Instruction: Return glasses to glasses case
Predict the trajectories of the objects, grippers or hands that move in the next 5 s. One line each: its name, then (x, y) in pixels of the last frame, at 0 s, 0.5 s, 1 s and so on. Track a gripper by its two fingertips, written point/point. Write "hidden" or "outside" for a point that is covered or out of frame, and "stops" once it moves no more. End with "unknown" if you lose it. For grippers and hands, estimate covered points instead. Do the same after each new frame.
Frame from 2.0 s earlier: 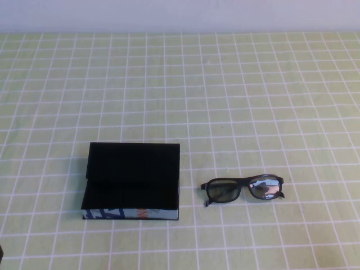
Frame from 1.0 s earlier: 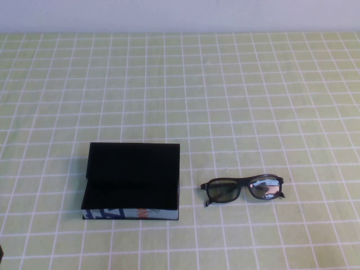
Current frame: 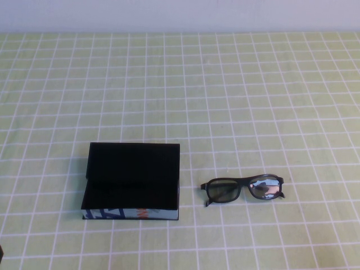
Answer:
black sunglasses: (242, 189) (242, 189) (242, 189) (242, 189) (242, 189) (242, 189) (243, 189) (243, 188) (241, 184) (234, 185) (195, 185)
robot's right gripper: outside outside outside (328, 194)/(328, 194) (253, 170)/(254, 170) (248, 181)/(245, 158) (245, 186)/(240, 162) (243, 191)/(239, 167) (239, 191)/(235, 172) (241, 191)/(239, 178) (245, 191)/(245, 187)

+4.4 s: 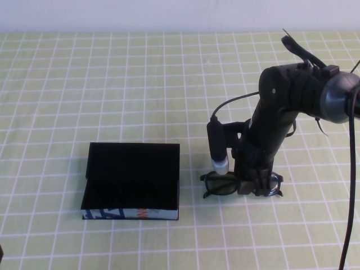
black sunglasses: (241, 184) (202, 185) (163, 185) (124, 185) (130, 190) (130, 192) (133, 195) stops
robot's right gripper: (242, 192)/(238, 177) (245, 190)/(244, 187) (176, 176)/(177, 172) (121, 187)/(121, 182) (128, 194)/(129, 190) (128, 196)/(128, 192) (131, 198)/(131, 193) (130, 199)/(131, 191) (131, 198)/(133, 180) (147, 142)/(150, 134) (192, 104)/(192, 104)

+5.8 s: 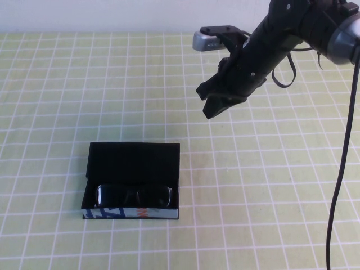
black glasses case: (132, 181) (133, 180) (133, 179) (133, 179) (134, 179) (134, 179) (132, 193) (131, 197) stops
robot's left gripper: outside (98, 226)/(98, 226) (121, 215)/(121, 215) (125, 215)/(125, 215) (126, 215)/(126, 215) (126, 215)/(126, 215) (127, 216)/(127, 216) (110, 201)/(110, 201) (14, 174)/(14, 174) outside outside
robot's right gripper: (208, 114)/(208, 114) (205, 121)/(205, 121) (204, 133)/(204, 133) (192, 149)/(192, 149) (177, 142)/(177, 142) (168, 148)/(168, 148) (153, 171)/(153, 171) (159, 201)/(159, 201) (170, 169)/(170, 169) (249, 177)/(249, 177) outside

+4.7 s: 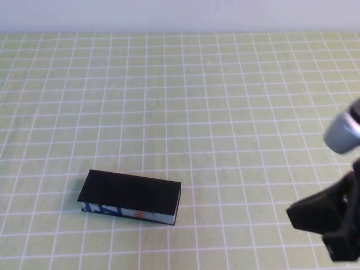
robot's right gripper: (294, 210)/(294, 210) outside outside outside outside outside outside outside stops

